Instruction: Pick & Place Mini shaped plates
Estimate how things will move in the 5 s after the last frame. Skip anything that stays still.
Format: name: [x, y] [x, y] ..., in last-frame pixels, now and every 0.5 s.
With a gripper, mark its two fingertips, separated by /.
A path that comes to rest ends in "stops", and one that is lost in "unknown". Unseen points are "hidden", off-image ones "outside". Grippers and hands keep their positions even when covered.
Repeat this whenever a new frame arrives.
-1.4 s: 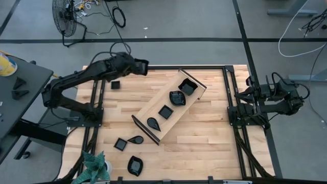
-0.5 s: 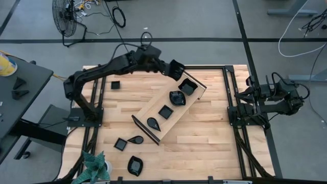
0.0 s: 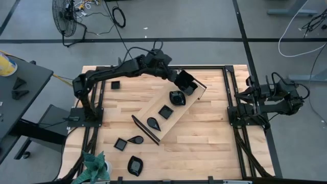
black rounded square bowl: [184, 81] [185, 83] [187, 84] stops
robot's left gripper: [180, 76]/[180, 76] [184, 80]/[184, 80] [183, 79]/[185, 80] [180, 75]/[184, 77] [165, 71]/[169, 74] [157, 76]/[161, 79] [149, 84]/[154, 87] [138, 89]/[143, 92] [126, 93]/[131, 97] [116, 88]/[119, 93] [115, 84]/[117, 90]

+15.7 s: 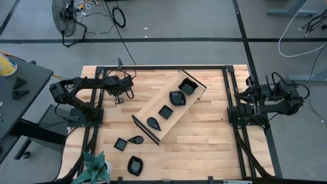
small black square plate: hidden hidden hidden hidden [151, 104] [151, 105] [151, 102] [152, 85] [154, 85] [160, 95] [165, 104]
robot's left gripper: [118, 90]/[118, 90] [117, 89]/[117, 89] [119, 82]/[119, 82] [134, 87]/[134, 87] [147, 104]/[147, 104] [149, 110]/[149, 110] [147, 107]/[147, 107] [148, 91]/[148, 91] [151, 90]/[151, 90] [156, 101]/[156, 101] [163, 111]/[163, 111]

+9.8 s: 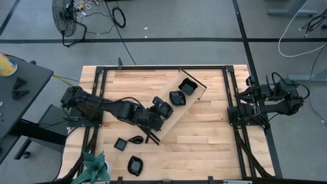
robot's left gripper: [163, 113]/[163, 113] [164, 114]/[164, 114] [164, 115]/[164, 115] [164, 114]/[164, 114] [164, 113]/[164, 114] [165, 111]/[163, 114] [158, 105]/[157, 107] [137, 111]/[135, 114] [124, 115]/[122, 118] [120, 118]/[119, 121] [119, 127]/[117, 130]

